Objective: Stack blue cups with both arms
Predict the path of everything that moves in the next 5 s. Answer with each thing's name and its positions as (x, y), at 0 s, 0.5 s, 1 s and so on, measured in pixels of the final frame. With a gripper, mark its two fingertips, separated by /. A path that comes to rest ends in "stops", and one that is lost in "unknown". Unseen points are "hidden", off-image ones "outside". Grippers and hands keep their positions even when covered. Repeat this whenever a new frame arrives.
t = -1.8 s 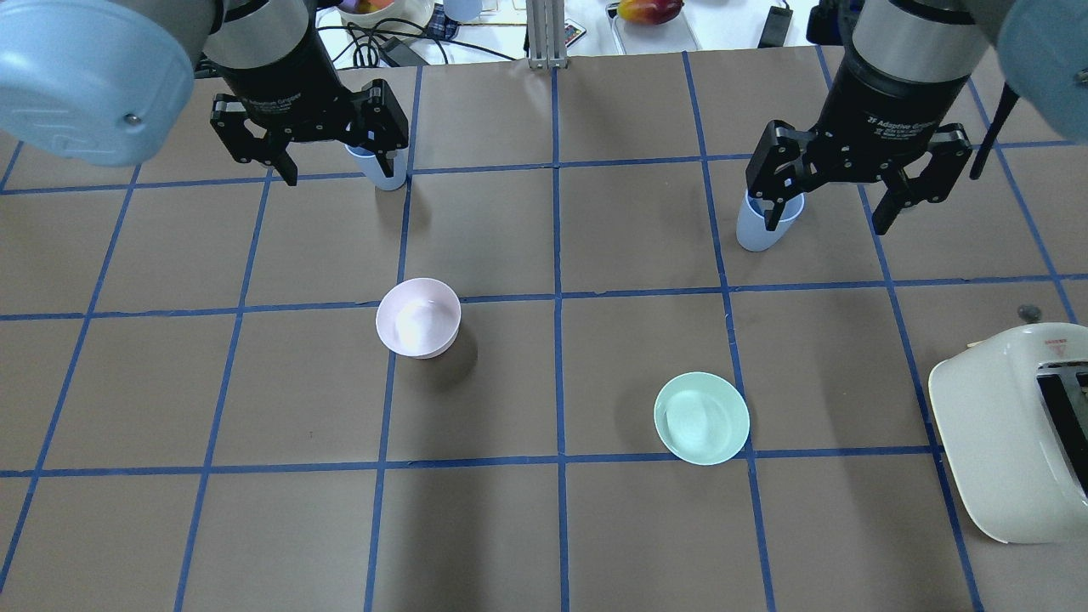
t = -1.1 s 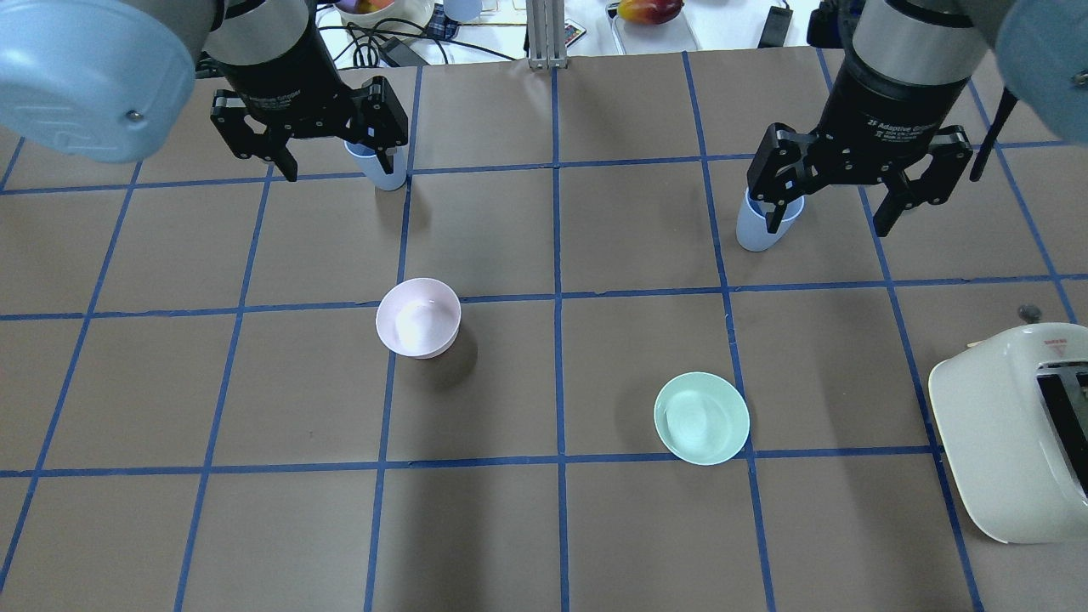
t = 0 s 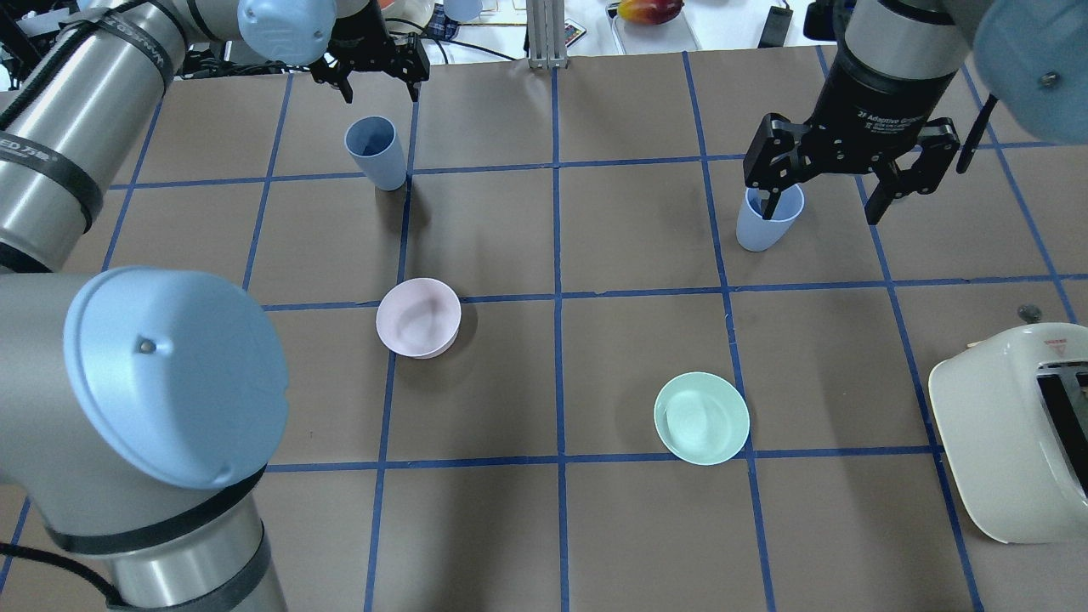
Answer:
blue cup: (377, 153) (377, 153) (379, 149) (381, 145) (442, 152) (544, 213) (548, 239) (552, 265) (554, 277) stops
robot's left gripper: (352, 98)/(412, 97) (366, 127)/(421, 127) (384, 137)/(415, 137) (398, 129)/(400, 129) (467, 131)/(470, 131) (567, 196)/(570, 196) (573, 245)/(576, 245) (565, 249)/(583, 247) (512, 211)/(583, 200) (397, 195)/(492, 184) (310, 251)/(406, 238)
robot's right gripper: (768, 212)/(864, 217) (769, 213)/(865, 217) (771, 214)/(866, 217) (771, 215)/(866, 218) (773, 215)/(868, 218) (812, 200)/(904, 200) (847, 164)/(923, 151) (811, 167)/(872, 157) (788, 188)/(844, 181) (781, 205)/(819, 202) (796, 200)/(798, 200)

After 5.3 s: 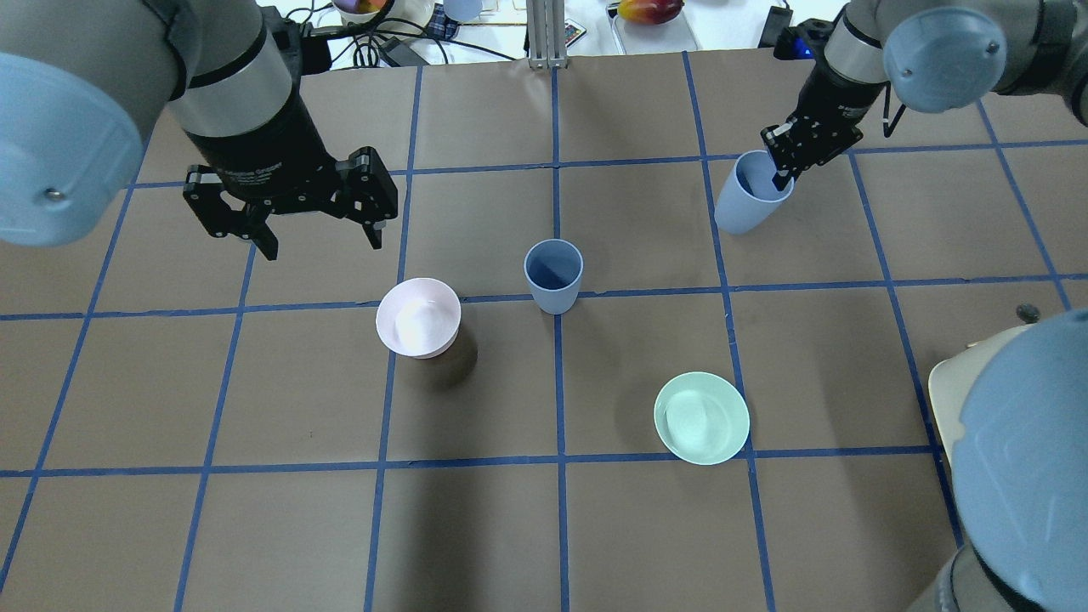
blue cup: (751, 192) (654, 202) (604, 213) (583, 224) (564, 234) (558, 232) (558, 247) (555, 256) stops
robot's left gripper: (282, 251)/(376, 240) (230, 211)/(321, 199) (232, 198)/(322, 186) stops
robot's right gripper: (779, 185)/(782, 185) (684, 183)/(687, 183) (617, 219)/(620, 219) (603, 229)/(606, 229) (594, 227)/(597, 227) (588, 225)/(591, 225) (588, 226)/(592, 226) (570, 220)/(613, 220) (602, 173)/(675, 171) (671, 189)/(750, 182) (705, 222)/(790, 215)

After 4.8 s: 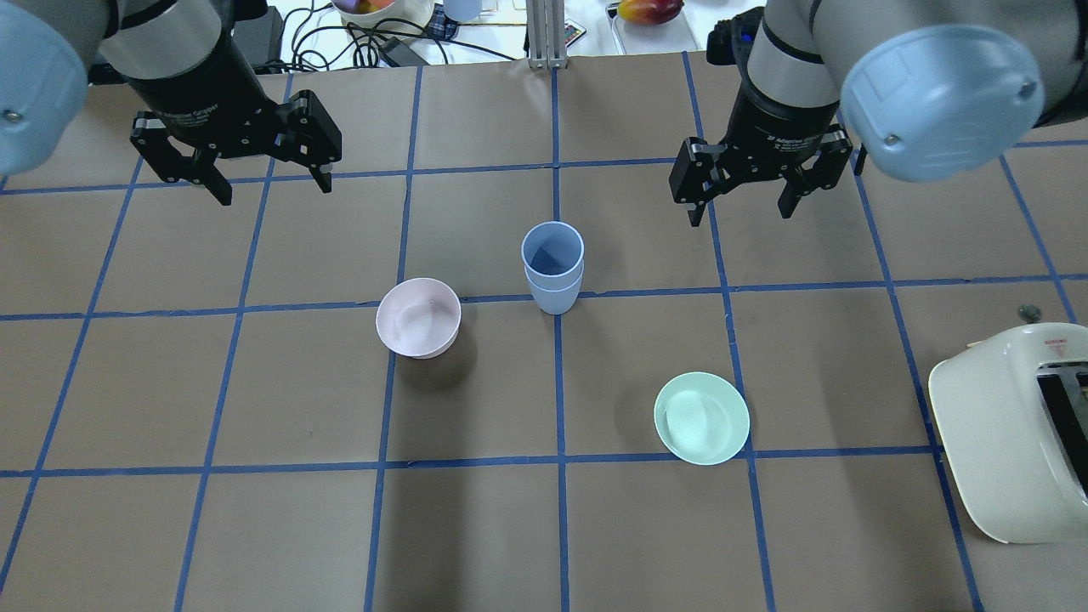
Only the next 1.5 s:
robot's right gripper: (697, 218)/(779, 211) (721, 223)/(810, 217) (764, 208)/(856, 202) (769, 212)/(861, 206)

